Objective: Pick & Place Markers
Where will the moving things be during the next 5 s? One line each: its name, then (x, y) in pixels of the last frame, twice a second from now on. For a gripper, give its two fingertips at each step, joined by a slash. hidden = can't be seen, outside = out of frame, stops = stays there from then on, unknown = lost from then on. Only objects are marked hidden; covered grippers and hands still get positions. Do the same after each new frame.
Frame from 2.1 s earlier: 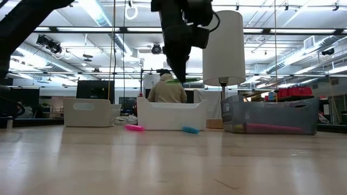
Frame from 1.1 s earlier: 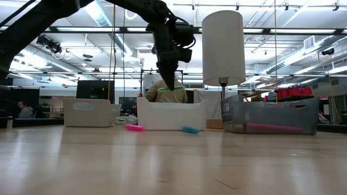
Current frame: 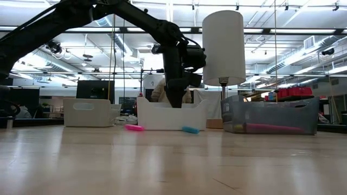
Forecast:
blue marker: (190, 130) (190, 130) (190, 130) (190, 130) (190, 130) (190, 130) (190, 130) (190, 130) (189, 130) (184, 129) (173, 127)
robot's left gripper: (178, 115)/(179, 115) (177, 115)/(178, 115) (165, 109)/(168, 108) (151, 101)/(163, 100) (156, 100)/(173, 100) (173, 98)/(193, 97) (185, 98)/(203, 95) (181, 120)/(200, 118) (178, 133)/(198, 131) (185, 132)/(191, 132) (182, 131)/(185, 131)

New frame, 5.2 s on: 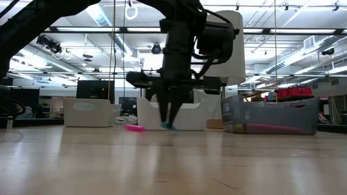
blue marker: (169, 127) (160, 130) (160, 131) (161, 131) stops
robot's left gripper: (165, 126)/(167, 126) (147, 122)/(147, 122) (134, 117)/(134, 117) (141, 60)/(144, 59) (104, 9)/(127, 2) outside outside outside outside outside outside
robot's right gripper: outside outside outside outside outside (249, 60)/(230, 61) (192, 75)/(185, 76) (182, 72)/(178, 76) (168, 85)/(164, 87) (160, 120)/(163, 121) (161, 132)/(164, 132)

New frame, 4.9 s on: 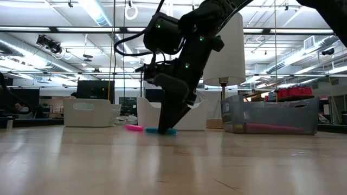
blue marker: (161, 131) (172, 126) hidden hidden hidden hidden hidden hidden hidden hidden (140, 49)
robot's left gripper: outside outside outside outside outside outside outside outside outside (205, 20)/(206, 18) (150, 49)/(150, 48)
robot's right gripper: (160, 133)/(164, 132) (166, 133)/(167, 133) (203, 80)/(203, 80) outside outside outside outside outside outside outside outside

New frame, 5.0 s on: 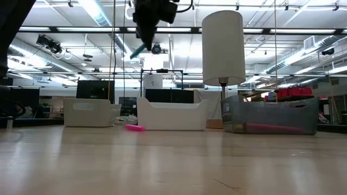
blue marker: (140, 49) (138, 68) (136, 87) (157, 93) hidden hidden hidden hidden hidden hidden hidden
robot's left gripper: (150, 49)/(150, 48) (141, 61)/(141, 59) (143, 89)/(143, 88) (164, 92)/(164, 92) (165, 107)/(165, 107) (165, 105)/(166, 105) (171, 83)/(177, 80) (182, 55)/(186, 48) (164, 47)/(164, 37) (131, 72)/(124, 65) (121, 88)/(107, 86)

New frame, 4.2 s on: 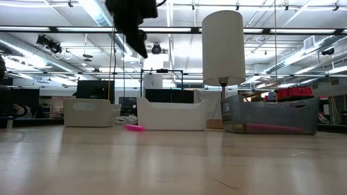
pink marker: (134, 128) (134, 128) (134, 128) (134, 128) (136, 128) (134, 128) (132, 128) (128, 128) (118, 127) stops
white bin with scooped rim: (172, 115) (172, 115) (172, 115) (172, 115) (178, 115) (179, 115) stops
robot's left gripper: (147, 57)/(143, 48) (125, 79)/(115, 74) (120, 94)/(106, 93) (129, 113)/(117, 115) (138, 121)/(127, 125) (132, 129)/(119, 130) (126, 130)/(120, 130) (119, 130)/(117, 130) (112, 116)/(111, 116) (112, 115)/(112, 115) (117, 115)/(108, 115)

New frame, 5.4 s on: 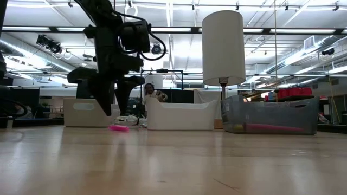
pink marker: (119, 128) (117, 128) (116, 128) (114, 128) (115, 113) (126, 88) (142, 73) (169, 83) (175, 95) hidden hidden
robot's left gripper: (124, 114)/(110, 115) (123, 127)/(110, 129) (118, 131)/(111, 131) (113, 132)/(111, 132) (114, 115)/(112, 115) (128, 82)/(127, 82) (144, 73)/(144, 73) (170, 83)/(171, 83) (177, 95)/(177, 95) (180, 111)/(181, 111) (178, 111)/(181, 112)

